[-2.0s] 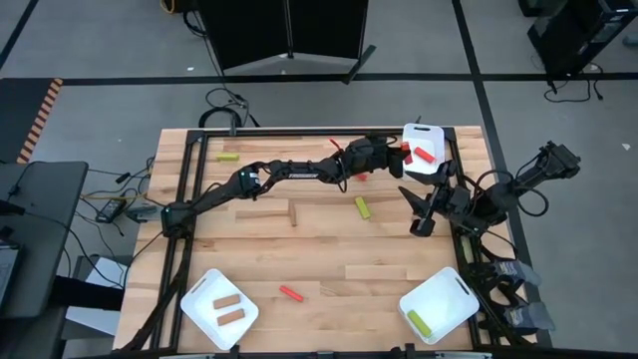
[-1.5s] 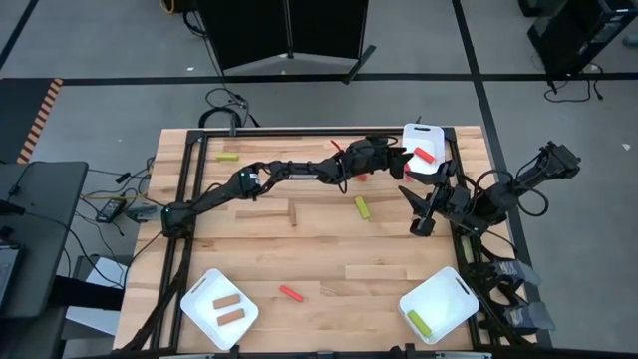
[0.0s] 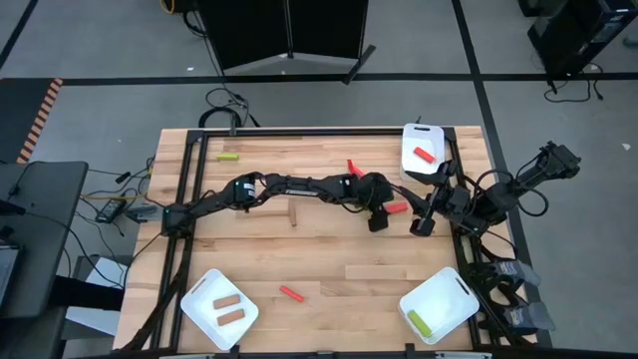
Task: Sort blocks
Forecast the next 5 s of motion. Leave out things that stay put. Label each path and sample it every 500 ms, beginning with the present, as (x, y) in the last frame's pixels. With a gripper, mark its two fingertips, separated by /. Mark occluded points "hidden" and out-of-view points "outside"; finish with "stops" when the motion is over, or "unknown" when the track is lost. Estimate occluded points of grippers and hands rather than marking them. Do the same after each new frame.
red block: (396, 207) (396, 207) (400, 194) (407, 160) (412, 152) (412, 153) (412, 161) stops
robot's left gripper: (388, 199)/(391, 214) (388, 201)/(392, 216) (397, 199)/(398, 204) (407, 151)/(410, 156) (407, 158)/(410, 162) (408, 156)/(411, 160) (406, 154)/(411, 161) (410, 151)/(415, 160) (408, 155)/(408, 155) (349, 170)/(349, 171) (293, 174)/(293, 175)
robot's right gripper: (400, 187)/(406, 172) (400, 187)/(406, 172) (400, 187)/(406, 172) (400, 187)/(406, 172) (400, 184)/(407, 169) (400, 184)/(407, 170) (400, 184)/(407, 170) (399, 186)/(405, 171) (398, 193)/(403, 178) (391, 183)/(398, 171) (354, 203)/(360, 192)

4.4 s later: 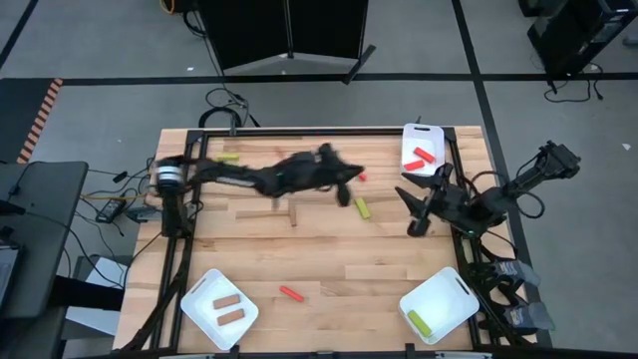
green block: (363, 207) (363, 207) hidden hidden hidden hidden (366, 225) (391, 258) (422, 300) (439, 323) (439, 323)
robot's left gripper: (365, 167)/(365, 168) (299, 175)/(299, 175) (283, 176)/(284, 176) (274, 168)/(275, 168) (274, 166)/(274, 166) (272, 165)/(273, 166) (264, 159)/(269, 163) (234, 148)/(240, 153) (228, 155)/(235, 162) (231, 149)/(236, 161) (227, 154)/(228, 166)
robot's right gripper: (396, 187)/(402, 174) (364, 196)/(371, 186) (350, 201)/(359, 192) (358, 210)/(370, 200) (357, 212)/(370, 202) (359, 213)/(365, 208) (362, 220)/(366, 214) (433, 281)/(431, 274) (441, 308)/(442, 295) (430, 313)/(433, 291) (424, 312)/(425, 294)

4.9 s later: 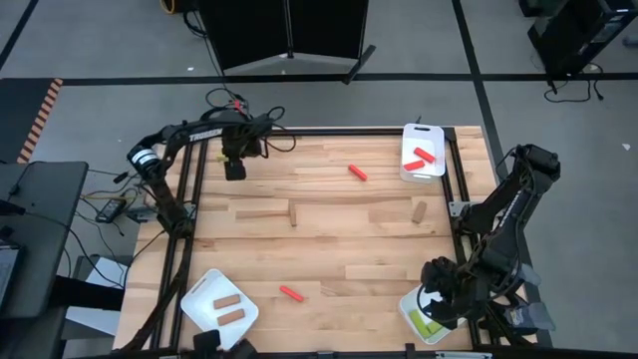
robot's left gripper: (228, 154)/(230, 166) (226, 152)/(227, 163) (226, 151)/(227, 162) (236, 135)/(245, 143) (223, 138)/(238, 148) (226, 140)/(228, 157) (213, 151)/(213, 169) (223, 152)/(223, 169) (224, 155)/(225, 170) (225, 158)/(225, 165) (221, 159)/(221, 163)
robot's right gripper: (425, 312)/(426, 294) (420, 310)/(422, 293) (419, 310)/(421, 292) (416, 307)/(418, 289) (416, 307)/(416, 288) (415, 305)/(415, 285) (410, 305)/(409, 285) (406, 302)/(406, 283) stops

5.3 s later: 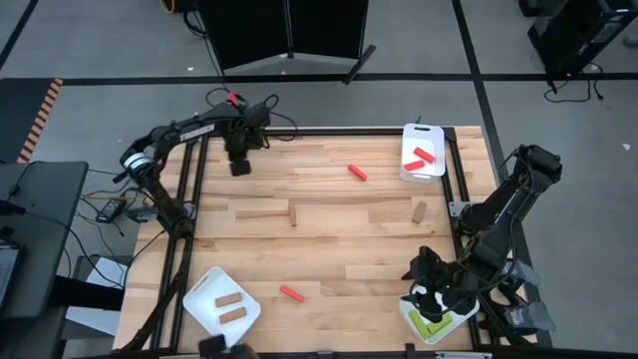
green block: hidden hidden (374, 241) (411, 277) (416, 299) (412, 313) (412, 321) stops
robot's left gripper: (235, 156)/(236, 159) (316, 185)/(316, 189) (380, 241)/(380, 245) (416, 280)/(415, 284) (417, 306)/(416, 310) (421, 296)/(417, 307) (422, 262)/(421, 268) (411, 228)/(411, 228) (367, 187)/(367, 187) (303, 168)/(303, 168) (291, 169)/(291, 170)
robot's right gripper: (403, 300)/(403, 281) (392, 259)/(394, 234) (419, 197)/(427, 170) (429, 166)/(439, 141) (427, 161)/(437, 137) (423, 164)/(433, 140) (408, 173)/(421, 151) (399, 191)/(408, 170) (394, 193)/(403, 173) (353, 190)/(361, 176) (354, 183)/(364, 171)

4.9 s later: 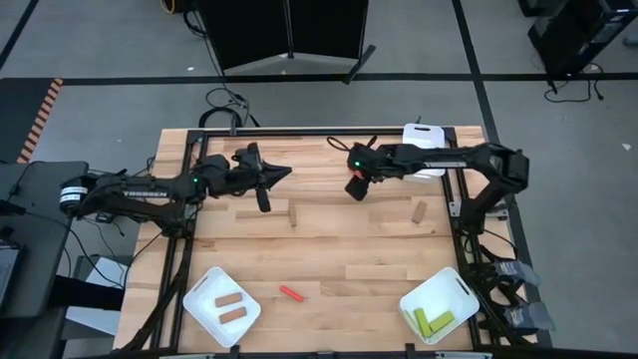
red block: (357, 173) (357, 173) (357, 173) (383, 165) (410, 157) (426, 154) hidden hidden (431, 148) stops
robot's left gripper: (292, 169)/(293, 170) (289, 167)/(289, 167) (289, 170)/(289, 170) (287, 176)/(288, 178) (298, 182)/(301, 190) (284, 188)/(290, 193) (288, 200)/(295, 204) (282, 207)/(289, 210) (286, 209)/(294, 212) (287, 211)/(295, 214) (287, 211)/(305, 221)
robot's right gripper: (354, 181)/(364, 169) (357, 184)/(367, 172) (360, 179)/(362, 176) (371, 160)/(374, 157) (421, 146)/(426, 144) (410, 137)/(427, 131) (395, 144)/(408, 137) (383, 156)/(395, 147) (387, 162)/(399, 153) stops

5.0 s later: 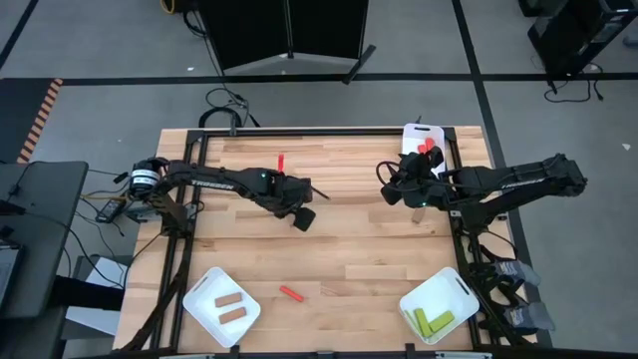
brown wooden block: (292, 214) (292, 214) (292, 214) hidden hidden hidden hidden hidden hidden hidden (222, 308)
red block: (291, 293) (291, 293) (291, 293) (291, 293) (291, 293) (291, 293) (291, 293) (291, 293) (292, 292) (296, 268) (349, 177)
robot's left gripper: (287, 211)/(305, 221) (281, 211)/(301, 221) (287, 211)/(299, 218) (287, 216)/(290, 219) (245, 274)/(247, 279) (225, 304)/(226, 309) (225, 297)/(229, 321) (252, 279)/(253, 306) (257, 266)/(260, 293) (269, 238)/(278, 265) (300, 208)/(313, 236)
robot's right gripper: (387, 166)/(398, 156) (387, 164)/(399, 154) (387, 164)/(399, 154) (385, 171)/(396, 160) (372, 190)/(381, 178) (330, 247)/(332, 231) (301, 289)/(301, 268) (294, 307)/(293, 287) (297, 304)/(297, 290) (297, 280)/(297, 276) (342, 185)/(344, 181)

